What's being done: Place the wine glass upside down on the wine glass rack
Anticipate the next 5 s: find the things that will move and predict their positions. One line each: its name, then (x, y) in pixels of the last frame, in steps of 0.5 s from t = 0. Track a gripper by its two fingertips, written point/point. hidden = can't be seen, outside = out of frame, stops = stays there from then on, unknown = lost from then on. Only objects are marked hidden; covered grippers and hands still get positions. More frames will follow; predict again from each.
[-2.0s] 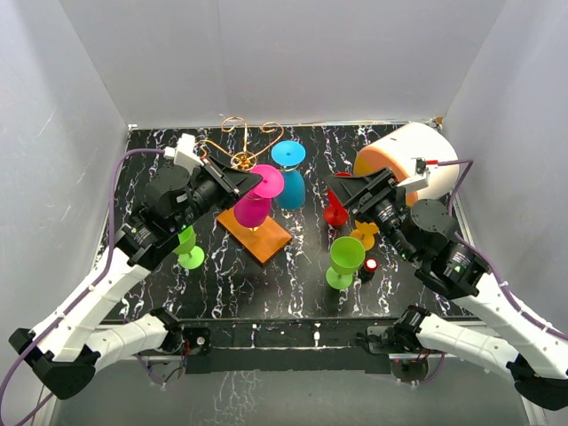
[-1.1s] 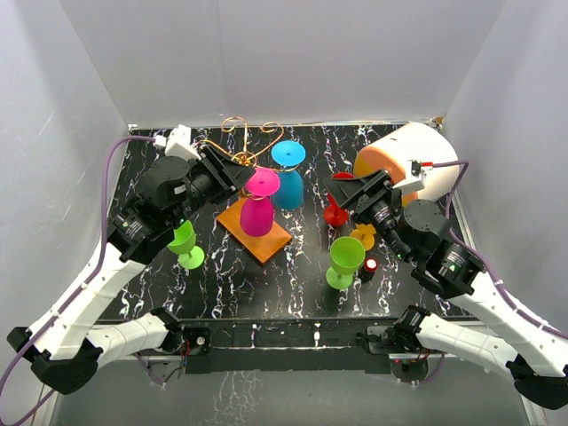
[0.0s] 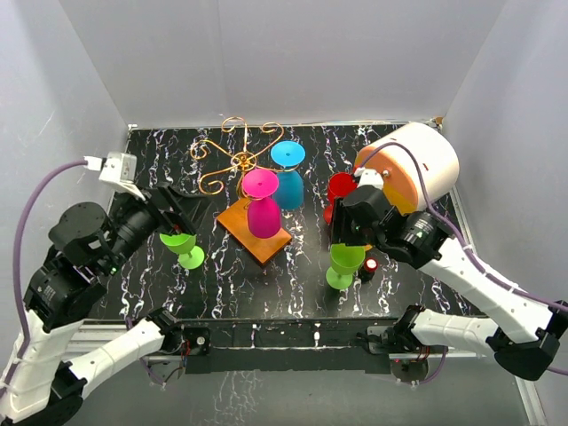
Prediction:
green wine glass: (345, 261) (345, 261) (348, 247) (352, 223) (378, 170) (350, 142) (273, 144) (241, 149) (233, 155) (223, 163) (223, 185)
robot's left gripper: (182, 191)/(213, 195) (189, 199)/(220, 202) (189, 206)/(218, 211) (211, 200)/(234, 212) (250, 180)/(264, 193) (263, 163)/(270, 171) (237, 149)/(237, 157) (208, 138)/(205, 147) (197, 133)/(195, 138) (190, 127)/(189, 131) (184, 125)/(184, 126)
robot's right gripper: (329, 232)/(344, 231) (327, 259)/(335, 259) (330, 255)/(332, 255) (347, 224)/(349, 224) (384, 169)/(386, 169) (368, 155)/(368, 154) (277, 150)/(277, 149) (259, 162)/(259, 161) (257, 167)/(257, 166) (240, 186)/(240, 184) (233, 198)/(233, 186)

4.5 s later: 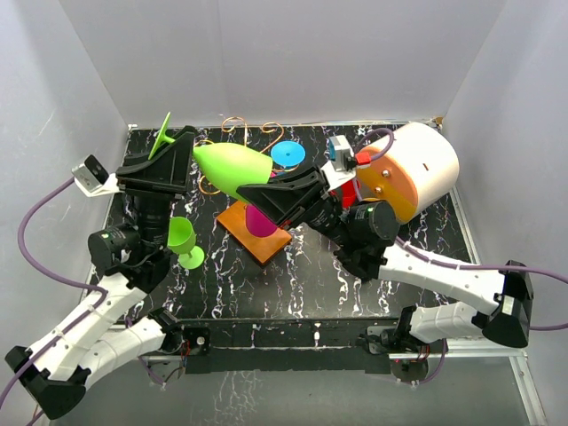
green wine glass: (223, 163) (223, 187) (223, 210) (222, 228) (221, 236) (219, 245) (220, 241) (218, 234) (216, 228) (216, 231) (218, 233)
robot's left gripper: (190, 126)/(189, 129) (184, 125)/(184, 126) (193, 153)/(194, 155) (246, 210)/(247, 212) (239, 226)/(240, 229) (243, 226)/(244, 229) (234, 214)/(244, 238) (206, 231)/(216, 245) (192, 222)/(198, 220) (202, 219)/(204, 217) (206, 215)/(206, 215)
robot's right gripper: (238, 187)/(238, 185) (234, 201)/(235, 186) (277, 203)/(285, 192) (271, 194)/(282, 187) (256, 210)/(264, 204) (237, 224)/(241, 220) (233, 221)/(234, 221) (229, 219)/(229, 219) (225, 217)/(225, 217) stops

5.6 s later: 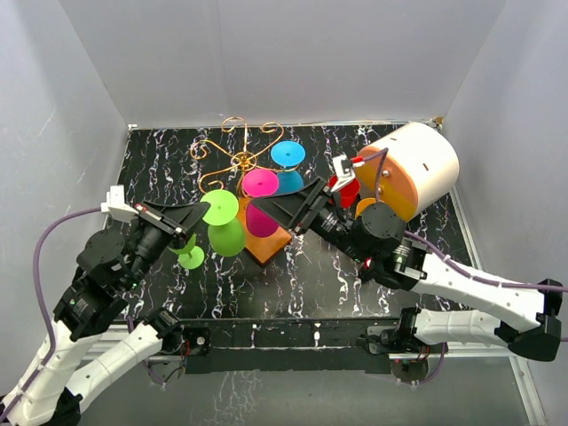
green wine glass: (225, 227) (227, 210) (220, 201) (212, 192) (205, 195) (210, 198) (215, 201) (214, 206) (220, 207) stops
robot's left gripper: (208, 202)/(208, 202) (213, 185)/(213, 185) (214, 174)/(214, 174) (206, 165)/(206, 165) (192, 172)/(192, 172) (197, 175)/(197, 175) (210, 175)/(210, 175) (208, 181)/(211, 178) (195, 195)/(206, 185) (160, 225)/(177, 216) (179, 236)/(196, 231)
robot's right gripper: (254, 199)/(260, 201) (267, 191)/(272, 193) (272, 189)/(278, 191) (271, 189)/(277, 191) (269, 190)/(274, 192) (269, 190)/(274, 193) (269, 190)/(274, 193) (267, 191)/(273, 193) (266, 194)/(273, 196) (270, 195)/(282, 194) (271, 197)/(284, 196)

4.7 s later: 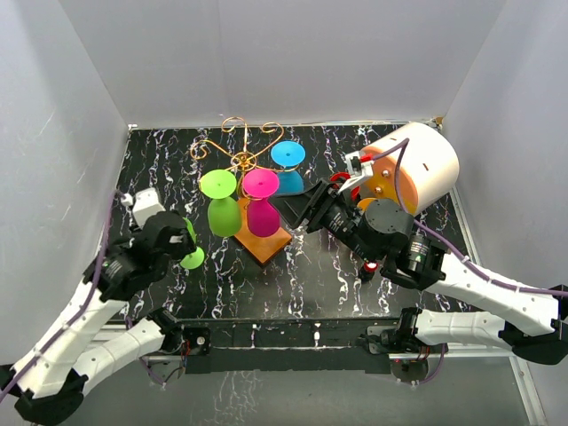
green wine glass: (182, 241) (182, 241) (182, 241) (178, 241) (170, 231) (172, 230) (174, 227) (166, 180) (186, 135) (188, 132) (195, 139)
robot's left gripper: (168, 243)/(186, 236) (189, 229)/(201, 227) (186, 228)/(195, 226) (190, 237)/(191, 237) (182, 226)/(182, 226) (171, 220)/(171, 221) (183, 236)/(183, 236) (162, 194)/(162, 194) (187, 152)/(187, 152) (187, 153)/(187, 153) (192, 158)/(192, 158)
robot's right gripper: (270, 197)/(283, 195) (274, 195)/(287, 194) (278, 193)/(290, 192) (278, 193)/(291, 192) (278, 193)/(291, 192) (272, 195)/(285, 194) (260, 202)/(273, 199) (253, 187)/(261, 186) (218, 149)/(217, 159) (230, 119)/(224, 133) (220, 115)/(218, 119)

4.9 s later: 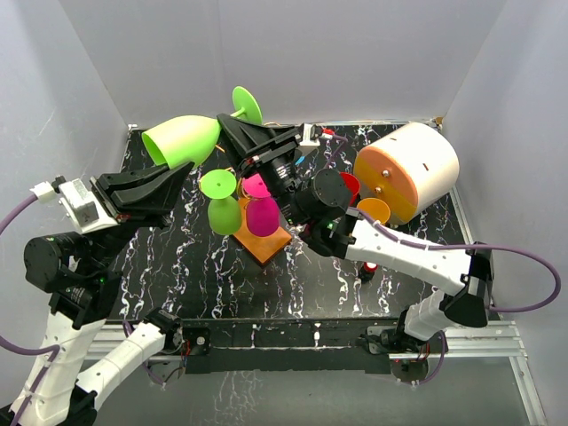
green wine glass: (193, 137) (204, 148) (213, 164) (225, 209) (239, 227) (243, 227) (243, 224) (244, 221) (229, 221) (191, 221) (187, 198)
robot's left gripper: (191, 158)/(191, 158) (176, 155)/(195, 176) (123, 195)/(143, 217) (157, 166)/(168, 171) (208, 177)/(212, 172) (210, 196)/(214, 189) (234, 193)/(235, 190) (235, 192)/(235, 192) (219, 192)/(219, 192) (173, 194)/(173, 194) (168, 170)/(168, 170)
robot's right gripper: (221, 115)/(218, 121) (217, 116)/(216, 117) (242, 132)/(242, 132) (227, 193)/(227, 191) (236, 214)/(237, 211) (237, 213)/(238, 210) (236, 210)/(237, 207) (236, 214)/(240, 201) (249, 230)/(258, 198) (271, 222)/(283, 188) (271, 221)/(283, 187)

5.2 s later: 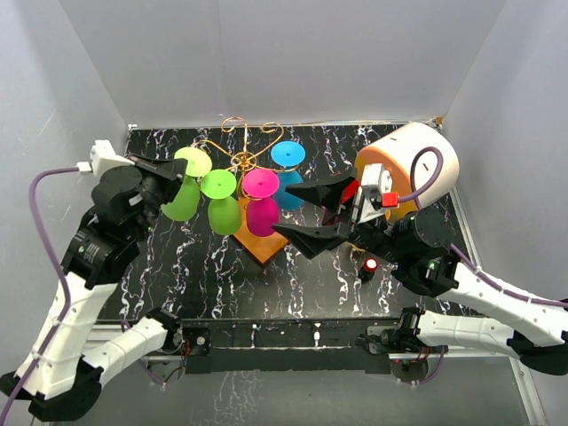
green wine glass: (185, 189) (196, 180) (203, 176) (204, 169) (194, 166) (192, 172) (199, 176) (206, 176) stops
robot's left gripper: (182, 160)/(182, 160) (195, 148)/(195, 148) (205, 146)/(205, 146) (205, 137)/(205, 137) (189, 135)/(189, 135) (187, 141)/(187, 141) (196, 149)/(196, 148) (188, 165)/(196, 153) (171, 163)/(189, 150) (147, 188)/(178, 176) (144, 201)/(176, 189)
robot's right gripper: (274, 222)/(286, 188) (278, 220)/(291, 186) (283, 220)/(295, 185) (287, 221)/(299, 187) (288, 221)/(300, 187) (284, 221)/(296, 187) (284, 220)/(296, 187) (285, 220)/(297, 187) (286, 204)/(304, 185) (316, 196)/(333, 195) (342, 187)/(362, 190)

